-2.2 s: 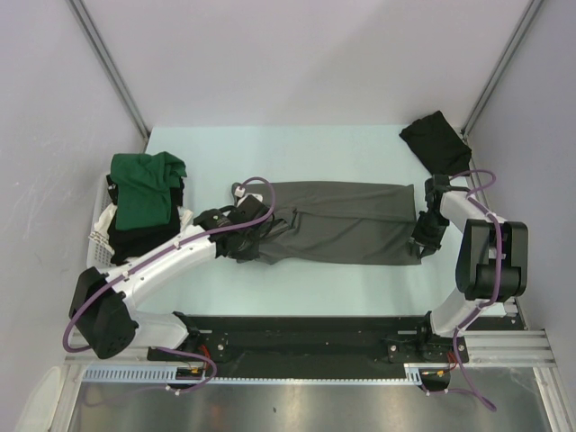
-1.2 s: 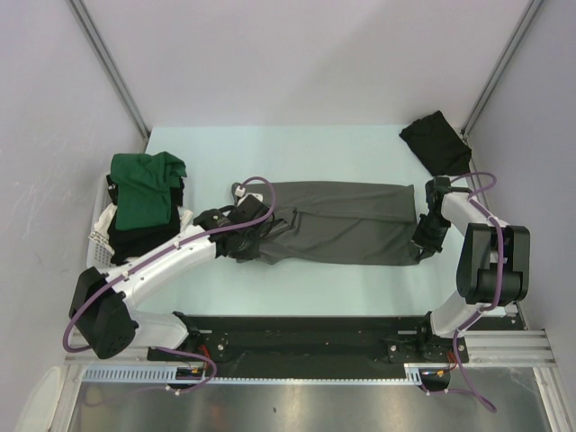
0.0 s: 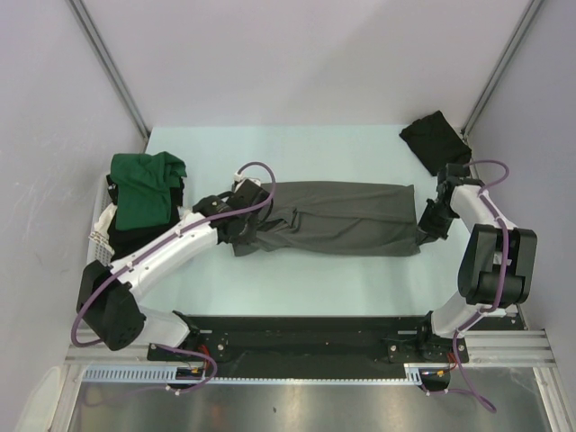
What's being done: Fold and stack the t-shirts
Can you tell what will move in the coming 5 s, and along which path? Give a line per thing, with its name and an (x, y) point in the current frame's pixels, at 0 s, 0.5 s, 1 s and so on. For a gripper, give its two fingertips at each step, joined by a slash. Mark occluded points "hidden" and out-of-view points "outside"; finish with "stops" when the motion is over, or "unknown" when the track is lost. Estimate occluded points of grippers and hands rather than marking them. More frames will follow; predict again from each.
gray t-shirt: (328, 218) (328, 213) (327, 210) (326, 207) (324, 204) (322, 201) stops
robot's left gripper: (244, 238)/(244, 238) (242, 224)/(242, 224) (239, 208)/(239, 208) (244, 196)/(244, 196) (237, 185)/(237, 185) (234, 182)/(234, 182) (236, 186)/(236, 186) (235, 189)/(235, 189) (229, 188)/(237, 190) (226, 187)/(235, 190) (223, 191)/(233, 192)
robot's right gripper: (420, 243)/(420, 243) (426, 230)/(426, 230) (429, 212)/(429, 212) (429, 192)/(429, 192) (424, 190)/(424, 190) (417, 182)/(417, 182) (413, 174)/(413, 174) (409, 175)/(417, 178) (401, 178)/(426, 188) (388, 164)/(413, 171) (381, 168)/(406, 174)

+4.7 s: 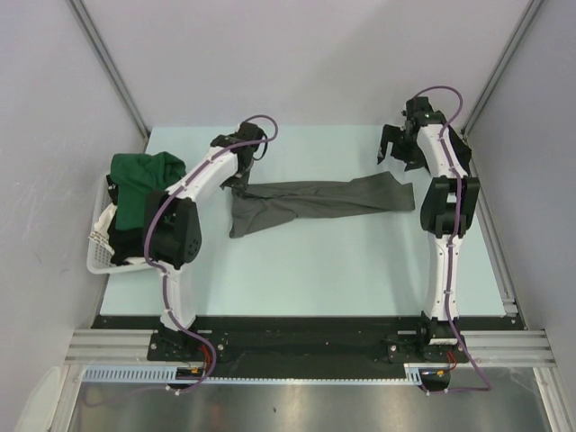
robot's left gripper: (224, 188)/(233, 190) (225, 192)/(234, 194) (229, 195)/(238, 197) (229, 198)/(238, 199) (228, 199)/(236, 200) (226, 200)/(235, 202) (227, 201)/(236, 203) (242, 207)/(254, 208) (245, 200)/(258, 200) (239, 199)/(251, 199) (237, 201)/(250, 201)
robot's right gripper: (380, 163)/(405, 170) (381, 168)/(405, 175) (387, 172)/(392, 173) (391, 178)/(392, 178) (392, 178)/(392, 178) (408, 176)/(408, 176) (400, 174)/(423, 185) (400, 164)/(425, 175) (406, 190)/(431, 202) (411, 196)/(425, 204) (410, 202)/(419, 208)

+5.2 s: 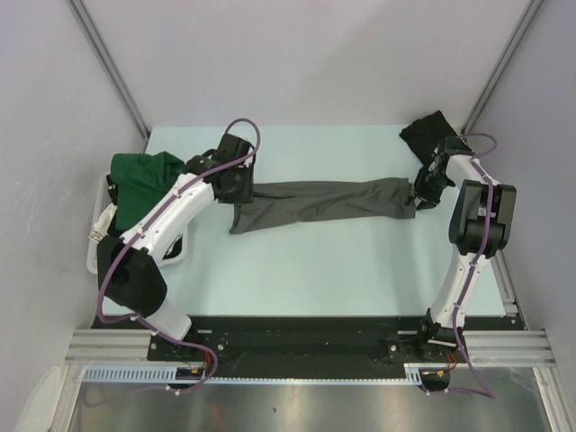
gray t-shirt: (321, 202) (319, 203) (317, 206) (316, 212) (316, 220) (317, 227) (318, 233) (318, 233) (319, 234) (312, 237) (313, 241)
robot's left gripper: (237, 201)/(249, 201) (234, 202)/(247, 202) (231, 203)/(244, 203) (225, 215)/(238, 215) (232, 210)/(244, 211) (232, 206)/(244, 207) (244, 210)/(254, 210) (259, 215)/(259, 215) (263, 198)/(263, 198) (260, 196)/(260, 196) (255, 201)/(255, 201)
robot's right gripper: (407, 204)/(416, 209) (408, 209)/(408, 209) (396, 224)/(396, 224) (388, 238)/(388, 238) (382, 264)/(382, 264) (388, 278)/(388, 278) (390, 286)/(391, 286) (390, 286)/(391, 286) (386, 290)/(388, 290) (362, 301)/(363, 301) (348, 306)/(361, 306)

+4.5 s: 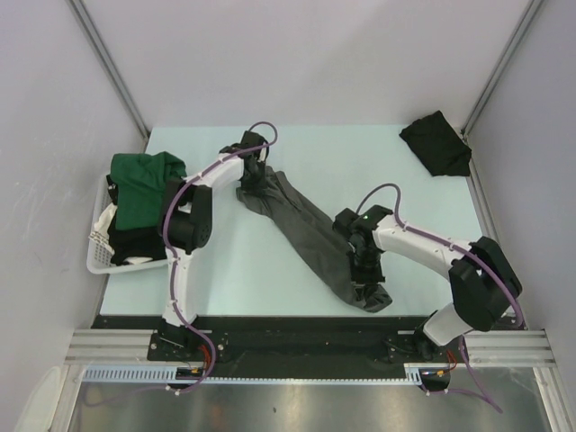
gray t-shirt: (312, 237) (313, 240) (313, 244) (313, 247) (313, 247) (313, 247) (313, 247) (312, 246) (311, 242) (323, 227) (333, 216)
robot's left gripper: (260, 196)/(260, 196) (255, 201)/(255, 201) (243, 194)/(243, 194) (237, 198)/(237, 198) (235, 225)/(236, 225) (228, 232)/(229, 232) (225, 238)/(226, 238) (223, 241)/(224, 241) (222, 244)/(223, 244) stops
robot's right gripper: (362, 301)/(363, 301) (348, 306)/(361, 306) (343, 238)/(377, 232) (337, 188)/(367, 183) (309, 180)/(334, 177) (293, 188)/(314, 186) (282, 200)/(300, 197) (288, 198)/(289, 198) (291, 194)/(291, 194) (323, 176)/(323, 176) (343, 168)/(343, 168)

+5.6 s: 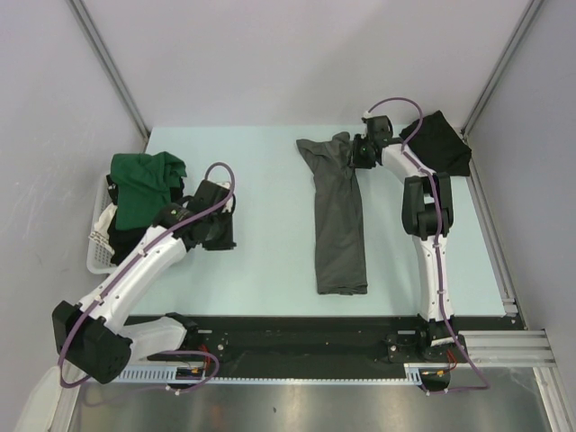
robot's left gripper: (230, 247)/(231, 247) (253, 264)/(254, 264) (289, 279)/(292, 280) (308, 293)/(316, 296) (320, 288)/(328, 291) (319, 288)/(327, 292) (314, 288)/(324, 291) (320, 288)/(326, 291) (324, 290)/(324, 290) (323, 290)/(323, 290) (319, 291)/(319, 291)
robot's right gripper: (350, 166)/(355, 167) (354, 165)/(380, 168) (365, 173)/(398, 178) (401, 187)/(438, 195) (408, 200)/(446, 208) (407, 201)/(445, 207) (403, 204)/(441, 209) (406, 205)/(444, 211) (395, 224)/(431, 230) (378, 259)/(410, 270) (361, 272)/(387, 283)

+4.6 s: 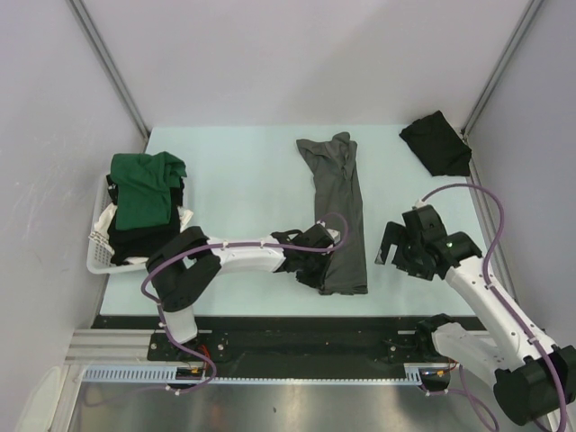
gray t-shirt: (337, 212) (336, 213) (336, 214) (336, 214) (336, 215) (336, 211) (336, 203) (335, 192) (335, 187) stops
robot's left gripper: (323, 290)/(323, 290) (319, 291)/(319, 291) (318, 291)/(318, 291) (317, 291)/(317, 291) (317, 291)/(317, 291) (317, 285)/(317, 285) (319, 259)/(319, 259) (319, 218)/(319, 218) (322, 195)/(322, 195) (315, 191)/(315, 191) (318, 187)/(318, 187)
robot's right gripper: (377, 261)/(408, 272) (360, 272)/(386, 283) (354, 282)/(378, 292) (351, 284)/(368, 291) (356, 291)/(356, 291) (357, 288)/(357, 288) (358, 257)/(358, 257) (358, 226)/(358, 226) (359, 200)/(359, 200) (352, 187)/(352, 187) (355, 187)/(355, 187)

